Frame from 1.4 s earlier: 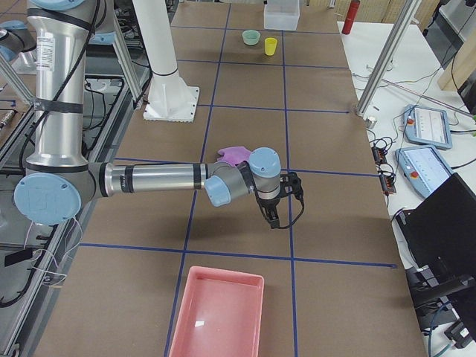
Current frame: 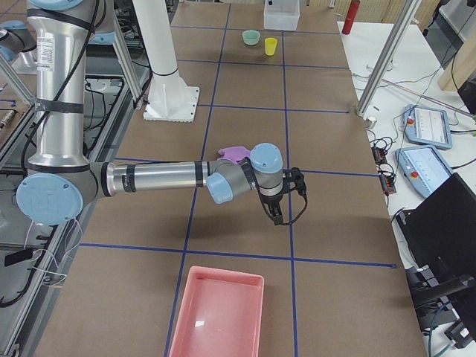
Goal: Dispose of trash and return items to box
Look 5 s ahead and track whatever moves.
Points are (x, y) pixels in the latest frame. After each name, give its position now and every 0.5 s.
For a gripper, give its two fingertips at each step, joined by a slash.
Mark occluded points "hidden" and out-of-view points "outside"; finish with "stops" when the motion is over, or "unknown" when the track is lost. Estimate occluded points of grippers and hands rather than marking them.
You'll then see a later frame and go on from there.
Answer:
yellow cup: (271, 46) (271, 46) (271, 46) (271, 45) (272, 42) (274, 38) (276, 31) (281, 7) (281, 5) (280, 8) (278, 13)
robot's left gripper: outside outside/(281, 6) (284, 13)/(281, 20) (276, 29)/(273, 36) (274, 34)/(272, 39) (275, 37)/(275, 38) (283, 19)/(283, 19) outside outside outside (285, 3)/(285, 3)
robot's right gripper: (270, 199)/(277, 221) (269, 200)/(275, 222) (270, 198)/(277, 221) (270, 200)/(276, 223) (270, 200)/(276, 223) (269, 200)/(276, 223) (269, 200)/(275, 222) (269, 195)/(275, 216) (269, 191)/(275, 212) stops

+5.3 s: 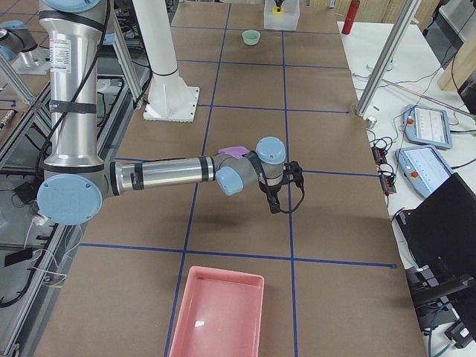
light green bowl: (251, 37) (251, 37) (251, 37) (251, 37) (251, 37) (251, 37) (251, 37) (254, 33) (260, 27) (266, 19) (273, 9)
robot's left gripper: (284, 5)/(284, 5) (288, 2)/(285, 6) outside outside/(277, 1) (267, 16)/(263, 22) (266, 22)/(262, 28) (263, 25)/(259, 30) (261, 30)/(259, 31) (260, 24)/(260, 24) (277, 8)/(277, 8) outside
robot's right gripper: (267, 190)/(273, 211) (266, 187)/(272, 208) (266, 178)/(269, 199) (264, 178)/(268, 197) (264, 177)/(268, 196) (264, 176)/(268, 195) (263, 175)/(266, 195) stops

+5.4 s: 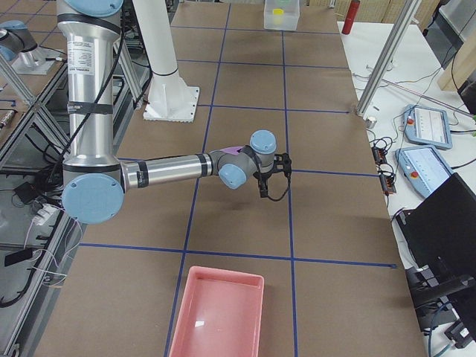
light green bowl: (280, 1) (279, 1) (279, 1) hidden (283, 1) (283, 3) (282, 7) (281, 10) stops
robot's left gripper: outside outside outside outside outside outside outside outside outside outside outside/(297, 1)
robot's right gripper: (261, 176)/(264, 195) (262, 176)/(264, 195) (262, 177)/(264, 196) (262, 176)/(264, 196) (262, 176)/(264, 195) (262, 175)/(264, 194) (261, 175)/(264, 194) (261, 175)/(264, 194) (263, 168)/(265, 187) (259, 157)/(258, 175) (246, 149)/(244, 166)

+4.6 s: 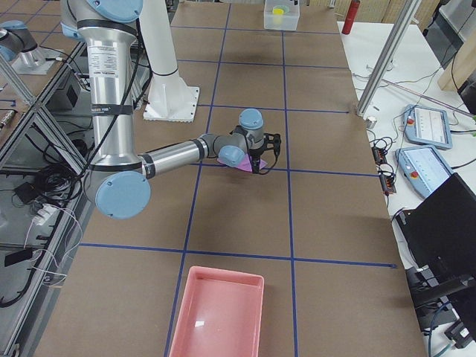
purple cloth: (240, 160) (240, 160) (240, 160) (242, 166) (244, 185) (244, 217) (237, 259) (222, 306) (212, 326) (209, 328) (206, 330)
robot's left gripper: outside outside/(297, 2) (290, 3)/(295, 8) (288, 6)/(293, 10) (284, 12)/(287, 17) (277, 12)/(280, 18) (277, 12)/(280, 18) (277, 12)/(280, 17) (277, 12)/(280, 18) (277, 11)/(279, 17) (273, 9)/(274, 15)
robot's right gripper: (257, 153)/(256, 171) (243, 149)/(241, 166) (230, 152)/(229, 162) (230, 157)/(230, 157) (240, 172)/(240, 173) (240, 208)/(240, 210) (225, 255)/(225, 256) (212, 290)/(212, 292) (203, 315)/(203, 317) (204, 314)/(203, 329) (236, 284)/(234, 317)

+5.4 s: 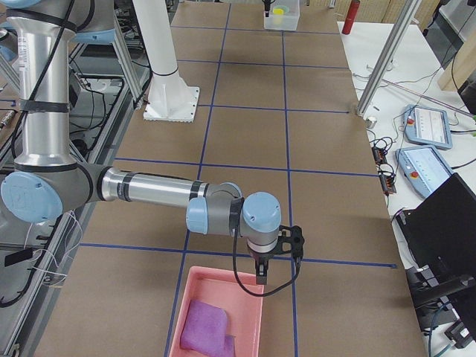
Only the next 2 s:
robot's left gripper: (272, 5)/(271, 11) outside/(271, 4) outside/(271, 3) outside/(271, 1) outside
robot's right gripper: (262, 250)/(261, 280) (267, 221)/(269, 246) (267, 214)/(270, 239) (268, 213)/(271, 238) (263, 209)/(266, 234)

